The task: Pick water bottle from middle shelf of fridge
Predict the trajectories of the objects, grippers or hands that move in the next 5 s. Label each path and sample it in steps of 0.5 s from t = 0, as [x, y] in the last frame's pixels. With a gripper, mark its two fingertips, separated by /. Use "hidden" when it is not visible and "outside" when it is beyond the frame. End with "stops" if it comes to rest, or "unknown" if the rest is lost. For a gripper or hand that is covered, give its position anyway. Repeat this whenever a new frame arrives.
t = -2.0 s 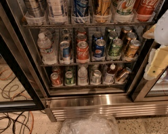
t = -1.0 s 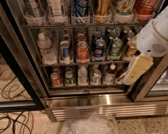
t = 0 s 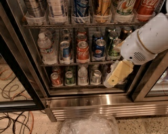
robot gripper with yellow fingers: [106, 86]/[114, 48] [93, 91]/[106, 55] [76, 97]/[94, 65] [69, 92]/[83, 68] [65, 90]/[80, 70] [50, 92]/[69, 71] [43, 93]/[72, 66] [43, 88]/[76, 63] [44, 87]/[77, 63] [41, 85]/[76, 61] [37, 78]/[75, 55]

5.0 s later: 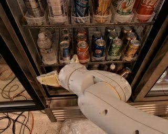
robot gripper with yellow fingers: [37, 78]/[75, 55] [30, 77]/[68, 53] [23, 75]/[58, 53] [27, 77]/[60, 56] [30, 79]/[62, 59] [25, 77]/[59, 59] [25, 77]/[58, 59] [20, 81]/[54, 62] [10, 89]/[47, 66] [10, 88]/[48, 66] [13, 86]/[52, 65]

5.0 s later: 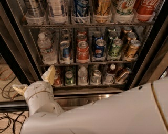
robot gripper with yellow fingers: [13, 86]/[52, 65] [14, 82]/[50, 65] [17, 74]/[47, 61] [23, 66]/[47, 57] [25, 63]/[45, 56] [28, 62]/[48, 57] [31, 62]/[51, 58] [34, 60]/[53, 57] [36, 58]/[55, 57] [38, 57]/[56, 56] [40, 55]/[58, 54]

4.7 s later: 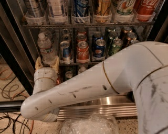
clear water bottle: [46, 49] [46, 49] [47, 49] [47, 49] [47, 49] [47, 50] [47, 51] [47, 51] [46, 49] [48, 47] [55, 42]
clear water bottle: [48, 41] [48, 41] [48, 41] [48, 41] [48, 41] [48, 41] [48, 41] [48, 41] [49, 42] [49, 43] [48, 46]
clear water bottle: [51, 34] [51, 34] [51, 34] [51, 34] [51, 34] [51, 34] [51, 34] [52, 34] [52, 35] [52, 36] [51, 38]
robot gripper with yellow fingers: [39, 57]/[57, 56] [40, 55]/[59, 53] [40, 52]/[58, 50] [39, 50]/[57, 48] [39, 49]/[57, 47] [40, 49]/[56, 47] [40, 50]/[55, 47] [40, 49]/[54, 47] [39, 48]/[53, 45] [40, 46]/[55, 43] [46, 41]/[63, 40]

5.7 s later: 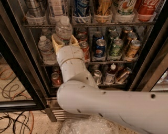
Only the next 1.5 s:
clear water bottle: [64, 36] [63, 37] [61, 38] [60, 39]
robot gripper with yellow fingers: [54, 35]/[72, 35] [52, 37]/[71, 38] [50, 40]/[70, 40] [48, 41]/[69, 42]

